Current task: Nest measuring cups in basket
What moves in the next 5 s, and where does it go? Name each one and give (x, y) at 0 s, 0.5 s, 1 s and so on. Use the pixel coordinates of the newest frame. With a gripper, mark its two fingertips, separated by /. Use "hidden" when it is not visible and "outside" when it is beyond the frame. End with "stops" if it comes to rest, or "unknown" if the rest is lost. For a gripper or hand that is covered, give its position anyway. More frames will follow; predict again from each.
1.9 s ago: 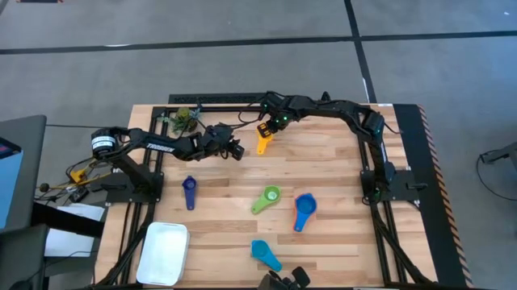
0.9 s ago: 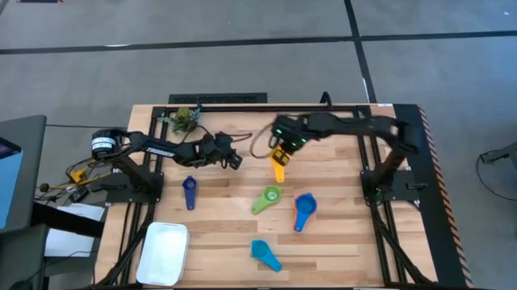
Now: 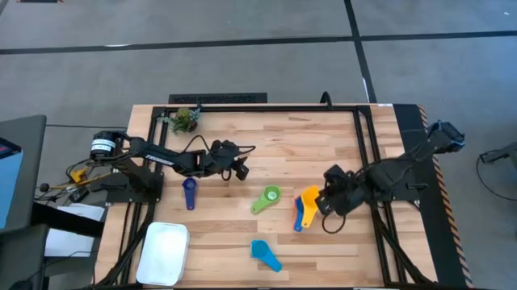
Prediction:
green measuring cup: (267, 199) (267, 199) (267, 199) (267, 199) (267, 199) (267, 199) (267, 199) (267, 200) (269, 191) (278, 193) (280, 190)
robot's left gripper: (243, 152)/(248, 157) (242, 153)/(246, 158) (241, 153)/(246, 158) (240, 154)/(245, 159) (248, 161)/(252, 166) (265, 175)/(269, 181) (270, 178)/(272, 185) (269, 182)/(270, 187) (271, 178)/(271, 179) (282, 177)/(282, 177) (281, 174)/(281, 175)
robot's right gripper: (319, 193)/(319, 192) (316, 197)/(317, 197) (314, 200)/(316, 199) (314, 202)/(317, 201) (313, 199)/(315, 198) (312, 202)/(314, 200) (315, 207)/(316, 205) (315, 208)/(316, 206) (304, 199)/(306, 197) (288, 189)/(293, 181) (287, 184)/(291, 177)

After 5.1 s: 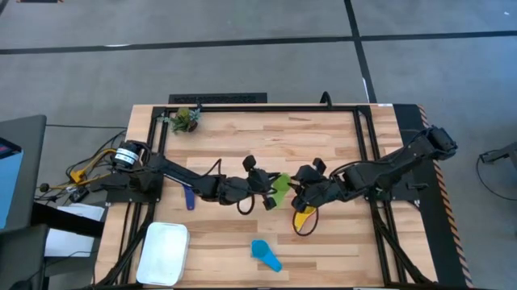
green measuring cup: (280, 189) (284, 190) (287, 190) (294, 195) (307, 208) (306, 210) stops
robot's left gripper: (281, 174)/(281, 174) (285, 178)/(285, 178) (286, 180)/(286, 180) (282, 175)/(283, 175) (279, 174)/(279, 175) (278, 175)/(278, 176) (276, 175)/(276, 176) (266, 180)/(266, 181) (262, 186)/(262, 186) (282, 208)/(282, 208) (292, 217)/(292, 217)
robot's right gripper: (287, 183)/(291, 177) (287, 176)/(289, 173) (288, 171)/(288, 171) (303, 186)/(303, 186) (316, 198)/(316, 198) (314, 199)/(314, 198) (311, 200)/(313, 197) (327, 211)/(329, 207) (322, 220)/(323, 219) (317, 225)/(317, 224) (312, 227)/(313, 226)

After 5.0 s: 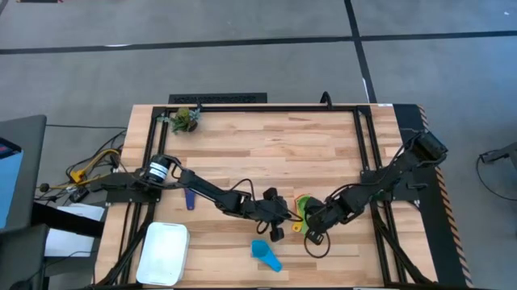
teal measuring cup: (265, 254) (265, 254) (265, 254) (265, 254) (265, 254) (265, 254) (268, 250) (281, 234) (299, 211) (301, 211) (304, 212)
robot's left gripper: (292, 217)/(292, 217) (292, 218)/(292, 218) (284, 209)/(284, 210) (269, 205)/(270, 205) (245, 199)/(245, 200) (231, 205)/(233, 208) (229, 200)/(233, 205) (227, 197)/(231, 202) (229, 190)/(233, 195) (231, 186)/(234, 191) (233, 178)/(236, 184)
robot's right gripper: (312, 227)/(313, 226) (303, 227)/(303, 227) (304, 228)/(305, 227) (292, 225)/(293, 221) (263, 232)/(262, 223) (259, 246)/(257, 237) (262, 239)/(261, 236) (266, 218)/(266, 218) (305, 197)/(305, 197) (310, 199)/(311, 198) (315, 202)/(315, 202)

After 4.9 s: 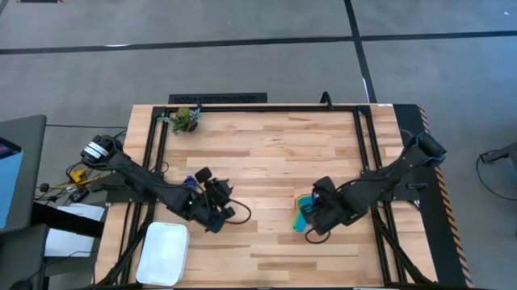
dark purple measuring cup: (189, 192) (189, 192) (189, 192) (189, 192) (189, 192) (189, 192) (189, 192) (189, 192) (189, 192) (190, 192) (205, 193)
robot's left gripper: (231, 181)/(235, 187) (238, 172)/(241, 177) (237, 172)/(240, 178) (210, 164)/(213, 169) (198, 165)/(202, 170) (194, 167)/(198, 171) (191, 168)/(195, 172) (191, 171)/(195, 174) (190, 175)/(195, 178) (188, 176)/(192, 179) (187, 179)/(189, 182)
robot's right gripper: (317, 201)/(317, 201) (315, 201)/(315, 200) (313, 202)/(317, 200) (298, 190)/(306, 186) (272, 206)/(276, 197) (262, 210)/(264, 202) (263, 205)/(266, 198) (265, 205)/(268, 198) (264, 205)/(268, 199) (265, 212)/(268, 206) (266, 212)/(269, 206)

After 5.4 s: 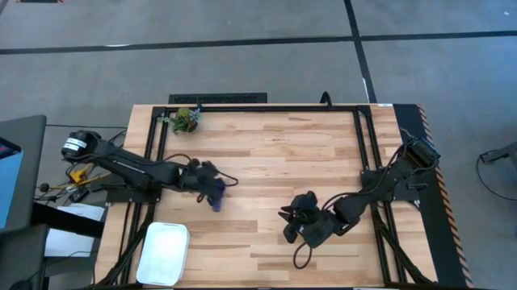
dark purple measuring cup: (217, 193) (251, 195) (267, 197) (275, 203) (296, 214) (306, 217) (302, 215) stops
robot's left gripper: (218, 181)/(218, 181) (250, 181)/(250, 181) (265, 182)/(265, 182) (268, 187)/(268, 188) (269, 183)/(271, 191) (270, 180)/(271, 187) (269, 180)/(270, 187) (269, 175)/(270, 182) stops
robot's right gripper: (277, 213)/(280, 208) (268, 213)/(272, 206) (263, 204)/(268, 197) (270, 207)/(270, 207) (295, 218)/(295, 217) (305, 216)/(305, 216) (298, 217)/(298, 217) (297, 216)/(298, 216) (297, 214)/(298, 214) (297, 214)/(299, 214) (300, 217)/(302, 217)

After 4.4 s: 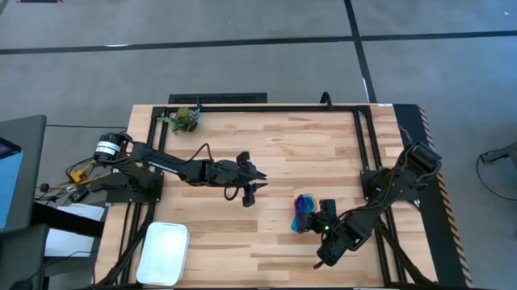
robot's left gripper: (267, 176)/(268, 183) (266, 175)/(267, 182) (265, 175)/(267, 182) (267, 194)/(266, 201) (285, 211)/(284, 218) (290, 217)/(289, 224) (291, 220)/(290, 227) (291, 222)/(290, 229) (287, 223)/(285, 230) (278, 218)/(276, 224) (276, 210)/(274, 216)
robot's right gripper: (297, 213)/(299, 213) (299, 216)/(301, 215) (306, 214)/(308, 213) (321, 209)/(324, 208) (320, 220)/(322, 219) (309, 218)/(312, 217) (308, 218)/(311, 217) (322, 201)/(327, 200) (310, 197)/(324, 191) (308, 202)/(318, 198) (303, 205)/(313, 201)

